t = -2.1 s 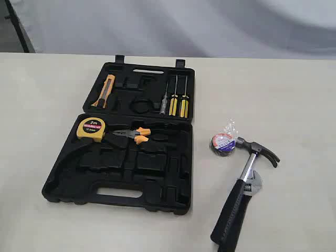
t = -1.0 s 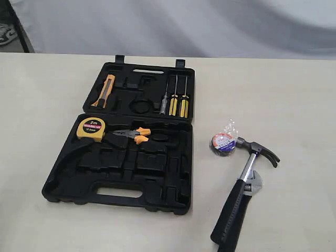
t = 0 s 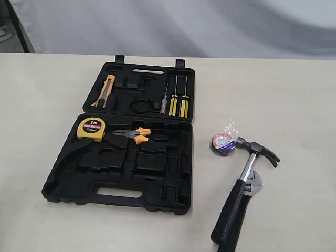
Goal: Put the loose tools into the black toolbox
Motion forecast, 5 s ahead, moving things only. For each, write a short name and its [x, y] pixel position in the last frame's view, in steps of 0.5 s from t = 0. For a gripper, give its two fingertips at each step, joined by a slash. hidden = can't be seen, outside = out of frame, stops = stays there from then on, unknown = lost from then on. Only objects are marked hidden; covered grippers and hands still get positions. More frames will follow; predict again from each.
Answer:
claw hammer with black handle: [241, 187] [241, 187] [241, 187] [241, 187] [241, 187] [241, 187] [241, 187] [226, 138] [212, 89] [119, 156] [116, 171]
wrapped roll of electrical tape: [224, 143] [224, 143] [224, 143] [224, 143] [224, 143] [224, 143] [224, 143] [214, 144] [205, 145] stops
robot's right gripper: outside outside [335, 94]/[335, 94] [264, 146]/[264, 146] [257, 161]/[257, 161] [241, 154]/[258, 162] [239, 168]/[256, 175] [239, 150]/[247, 153] [189, 82]/[198, 81] [84, 158]/[89, 151] [92, 177]/[103, 158]

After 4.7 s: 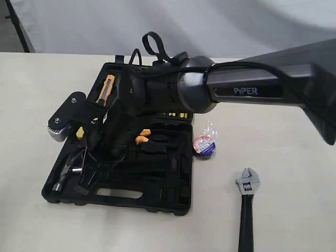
black toolbox: [128, 141] [128, 141] [128, 141] [128, 141] [128, 141] [131, 144] [144, 144] [148, 144] stops
claw hammer with black handle: [116, 169] [116, 172] [116, 175] [116, 175] [116, 175] [122, 180] [137, 181] [141, 181] stops
wrapped roll of electrical tape: [204, 145] [204, 145] [204, 145] [204, 145] [204, 145] [209, 146] [220, 145] stops
robot's right gripper: [87, 171]/[91, 164] [88, 153]/[92, 148] [73, 154]/[73, 154] [96, 172]/[96, 172] [110, 185]/[110, 185] [120, 199]/[120, 199] [141, 200]/[141, 200] [132, 160]/[132, 160] [236, 133]/[236, 133] [234, 142]/[253, 131] [230, 146]/[240, 126]

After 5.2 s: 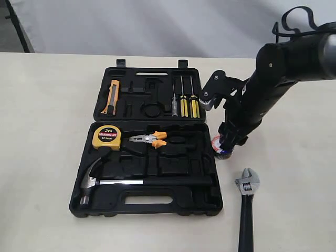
wrapped roll of electrical tape: [223, 145] hidden [223, 145] hidden [156, 107] stops
robot's right gripper: [224, 144]/[235, 125] [219, 158]/[232, 133] [225, 154]/[233, 134] [193, 98]/[211, 83] [148, 115]/[167, 106] [144, 114]/[165, 107] [139, 109]/[162, 103] [150, 96]/[151, 96] [155, 107]/[155, 107] [186, 68]/[186, 68] [270, 200]/[270, 200]

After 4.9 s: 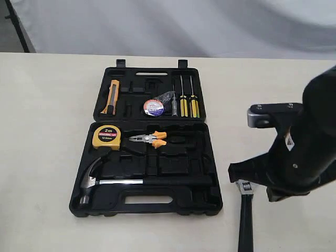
adjustable wrench with black handle: [247, 211] [247, 211] [247, 211] [246, 203] [227, 159] [222, 151] [222, 151] [225, 153] [237, 161] [264, 152] [198, 150]
robot's right gripper: [273, 191]/[273, 191] [237, 193]/[261, 198] [235, 199]/[258, 204] [252, 195]/[269, 197] [242, 131]/[243, 131] [237, 117]/[237, 117] [219, 137]/[240, 139] [216, 142]/[235, 144] [221, 146]/[231, 146] [250, 136]/[262, 134] [181, 136]/[190, 129]

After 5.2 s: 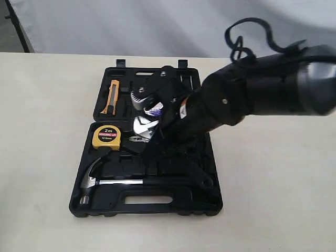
adjustable wrench with black handle: [172, 149] [159, 164] [158, 164] [157, 163] [157, 162] [157, 161] [159, 143] [159, 157] [159, 160] [157, 160] [152, 157]
robot's right gripper: [157, 143]/[165, 136] [145, 155]/[146, 153] [135, 145]/[146, 128] [143, 154]/[155, 145] [141, 161]/[152, 151] [146, 167]/[148, 165] [149, 145]/[150, 142] [155, 151]/[156, 148] [150, 165]/[159, 142] [134, 127]/[136, 125] [136, 161]/[136, 161]

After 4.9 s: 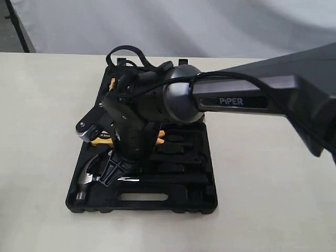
robot's right gripper: [136, 162]/[136, 162] [118, 153]/[118, 153] [138, 131]/[138, 131] [236, 125]/[236, 125] outside outside outside outside outside outside outside

